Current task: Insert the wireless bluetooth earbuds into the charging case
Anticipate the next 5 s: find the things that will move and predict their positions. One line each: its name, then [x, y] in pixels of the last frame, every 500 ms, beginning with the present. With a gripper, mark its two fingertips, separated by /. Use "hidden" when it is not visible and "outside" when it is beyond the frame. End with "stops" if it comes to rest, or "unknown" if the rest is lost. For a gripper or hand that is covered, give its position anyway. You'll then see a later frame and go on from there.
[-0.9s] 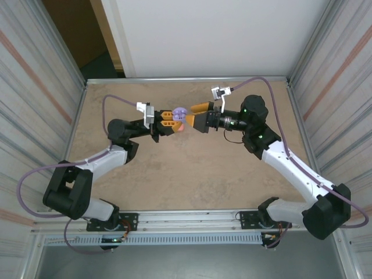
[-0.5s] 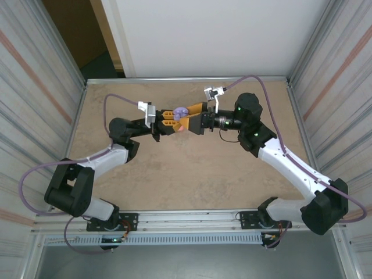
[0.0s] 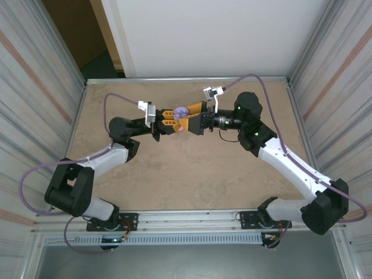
round purple charging case: [181, 113] [182, 116] [183, 117] [183, 115] [188, 123] [193, 136] [195, 142] [193, 146] [191, 148] stops
robot's left gripper: [182, 118]/[182, 122] [183, 119]/[183, 123] [183, 119]/[183, 123] [182, 117]/[182, 121] [186, 122]/[186, 125] [192, 139]/[194, 141] [194, 145]/[196, 146] [192, 150]/[194, 150] [190, 152]/[192, 152] [188, 151]/[192, 152] [182, 149]/[190, 151]
robot's right gripper: [180, 120]/[184, 110] [180, 122]/[183, 111] [182, 122]/[187, 110] [198, 127]/[206, 119] [210, 131]/[219, 127] [220, 134]/[231, 135] [224, 138]/[237, 141] [225, 140]/[239, 143] [226, 140]/[239, 144] [227, 140]/[240, 144] [231, 139]/[245, 143]

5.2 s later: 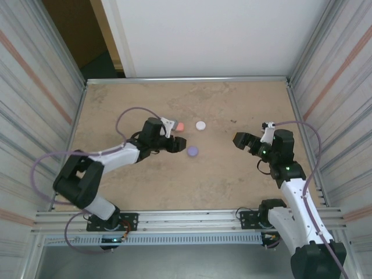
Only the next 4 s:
robot's left gripper: [178, 141]/[186, 143] [145, 125]/[159, 129] [110, 132]/[131, 130] [104, 133]/[126, 130] [106, 132]/[127, 130] [108, 132]/[130, 132] [109, 134]/[130, 134] [109, 134]/[130, 134] [112, 134]/[132, 135]
robot's right gripper: [235, 135]/[249, 140] [245, 132]/[261, 137] [257, 129]/[276, 134] [263, 132]/[282, 139] [265, 134]/[284, 141] [263, 132]/[281, 139] [260, 130]/[278, 135] [254, 131]/[272, 134] [243, 132]/[261, 132]

